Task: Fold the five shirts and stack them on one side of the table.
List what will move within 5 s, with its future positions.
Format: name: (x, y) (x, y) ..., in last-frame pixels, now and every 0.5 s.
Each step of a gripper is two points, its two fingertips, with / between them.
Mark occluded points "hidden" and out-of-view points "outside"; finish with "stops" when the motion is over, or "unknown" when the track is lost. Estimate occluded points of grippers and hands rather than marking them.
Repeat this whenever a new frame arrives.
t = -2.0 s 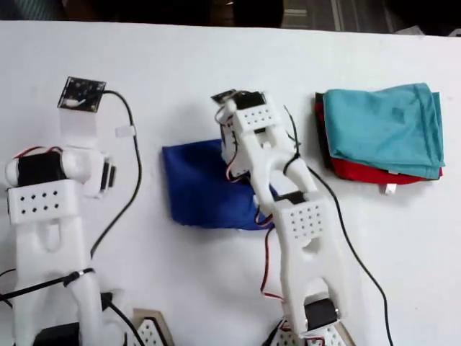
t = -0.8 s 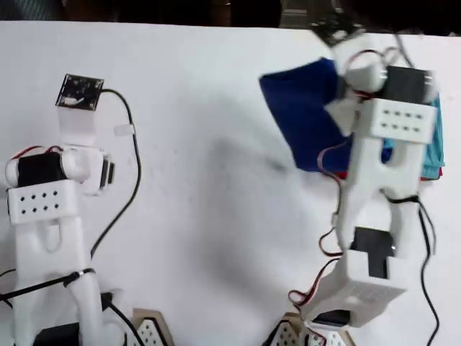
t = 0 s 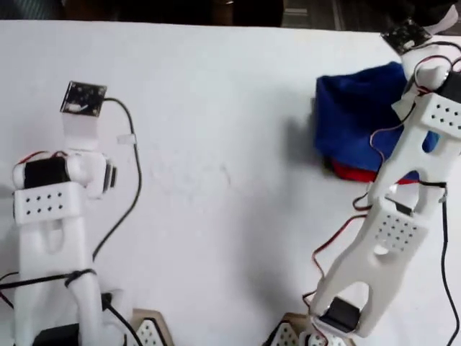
blue shirt: (379, 121) (383, 118) (385, 115) (389, 116) (386, 120) (388, 124) stops
white printed shirt: (12, 223) (12, 223) (12, 223) (12, 223) (12, 223) (12, 223) (12, 223) (12, 223) (12, 223) (12, 223) (39, 204)
left gripper: (104, 187)/(109, 187) (105, 190)/(110, 190) (106, 191)/(111, 191) (107, 195)/(112, 195) (107, 195)/(112, 195) (107, 194)/(112, 194) (92, 197)/(98, 197) (26, 228)/(40, 225) (2, 267)/(15, 255) (3, 269)/(10, 264) (35, 224)/(40, 222)
right gripper: (409, 121)/(414, 118) (413, 119)/(418, 115) (416, 115)/(421, 112) (423, 102)/(434, 94) (385, 120)/(400, 115) (381, 142)/(395, 137) (362, 132)/(377, 125) (299, 185)/(314, 174) (295, 223)/(310, 211) (296, 238)/(312, 226) (301, 237)/(317, 226)

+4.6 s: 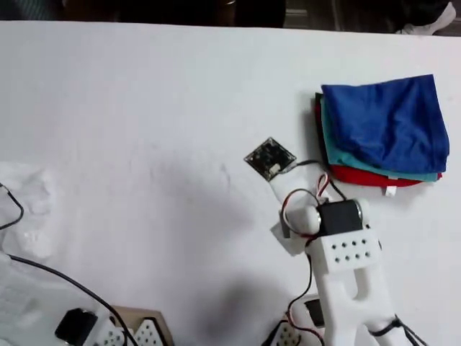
white printed shirt: (12, 223) (46, 199) (81, 174) (143, 215) (145, 217) (145, 217) (144, 212) (149, 202) (159, 200) (169, 198) (169, 198)
left gripper: (4, 270)/(9, 266) (43, 212)/(48, 211) (81, 155)/(87, 156) (103, 186)/(116, 191) (43, 206)/(67, 208) (4, 241)/(22, 241) (5, 249)/(18, 251) (26, 240)/(42, 245) (79, 223)/(99, 232) (132, 206)/(156, 220) (184, 223)/(203, 233)
right gripper: (297, 241)/(312, 228) (302, 236)/(318, 226) (308, 231)/(325, 223) (303, 230)/(320, 222) (263, 230)/(278, 217) (213, 240)/(224, 223) (187, 226)/(194, 213) (212, 195)/(219, 190) (238, 174)/(252, 166) (264, 152)/(285, 141) (294, 151)/(316, 144)

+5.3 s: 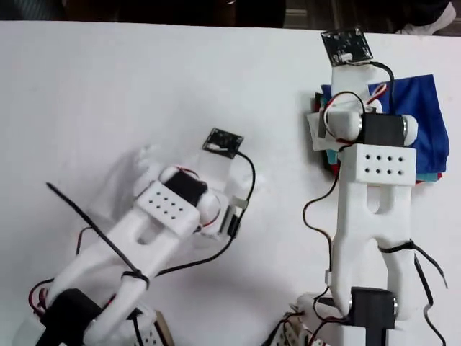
white printed shirt: (169, 198) (169, 198) (169, 198) (166, 195) (141, 205) (135, 208) (135, 206) (143, 179) (149, 161) (148, 164) (147, 167)
left gripper: (215, 234)/(231, 241) (211, 238)/(224, 244) (195, 229)/(202, 233) (131, 215)/(136, 219) (46, 213)/(51, 215) (26, 213)/(31, 214) (24, 213)/(30, 214) (37, 194)/(42, 195) (46, 179)/(51, 181) stops
right gripper: (311, 150)/(334, 145) (311, 153)/(334, 148) (311, 156)/(334, 151) (300, 160)/(322, 154) (245, 193)/(264, 181) (206, 227)/(220, 212) (182, 228)/(189, 220) (209, 173)/(217, 168) (226, 149)/(238, 143) (218, 177)/(230, 168) (210, 204)/(223, 193)

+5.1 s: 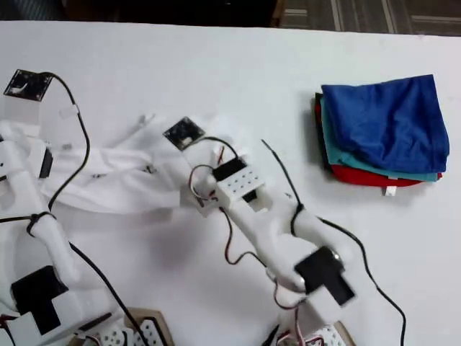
white printed shirt: (147, 168) (147, 167) (147, 166) (151, 157) (160, 130) (184, 143) (196, 174) (204, 194) (198, 214) (187, 203) (190, 195)
left gripper: (46, 178)/(51, 180) (48, 177)/(53, 179) (50, 177)/(55, 178) (49, 155)/(54, 157) (31, 96)/(36, 98) (29, 111)/(34, 113) (22, 125)/(27, 127) (4, 140)/(8, 143) (0, 144)/(4, 147) (52, 125)/(58, 127) (87, 115)/(92, 117)
right gripper: (208, 210)/(221, 198) (218, 177)/(228, 169) (229, 145)/(236, 140) (245, 104)/(251, 102) (296, 42)/(302, 39) (325, 36)/(332, 33) (364, 65)/(373, 62) (399, 133)/(410, 131) (373, 146)/(384, 143) (275, 116)/(282, 112) (259, 96)/(265, 93)

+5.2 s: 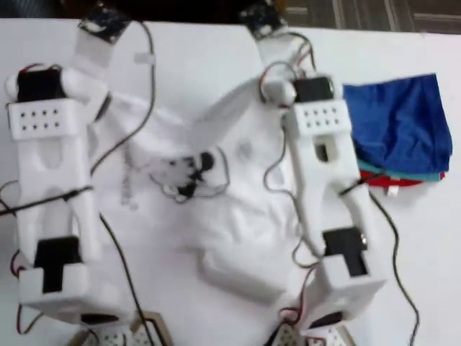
white printed shirt: (192, 192) (191, 191) (191, 190) (190, 190) (190, 193) (190, 202) (191, 207) stops
left gripper: (98, 112)/(103, 115) (98, 119)/(103, 121) (99, 126)/(104, 128) (96, 131)/(101, 133) (85, 145)/(90, 147) (77, 174)/(82, 176) (82, 188)/(95, 184) (83, 193)/(104, 186) (86, 209)/(104, 205) (89, 225)/(103, 224) (90, 231)/(101, 230)
right gripper: (263, 89)/(269, 87) (257, 94)/(263, 91) (251, 98)/(256, 96) (250, 98)/(256, 95) (259, 99)/(264, 96) (264, 125)/(269, 122) (261, 158)/(267, 155) (261, 164)/(267, 161) stops

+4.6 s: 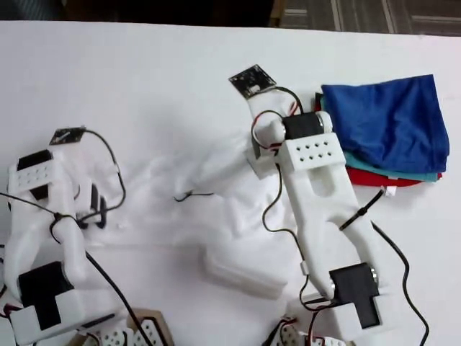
left gripper: (89, 228)/(103, 228) (90, 231)/(100, 231) (90, 235)/(98, 234) (88, 232)/(94, 231) (80, 208)/(86, 207) stops
right gripper: (261, 164)/(267, 161) (261, 164)/(267, 161) (261, 164)/(267, 161) (259, 164)/(264, 161) (249, 170)/(255, 167) (256, 204)/(264, 198) (252, 222)/(265, 210) (249, 240)/(259, 231) (256, 228)/(263, 222) (256, 221)/(264, 215) (255, 212)/(266, 204)

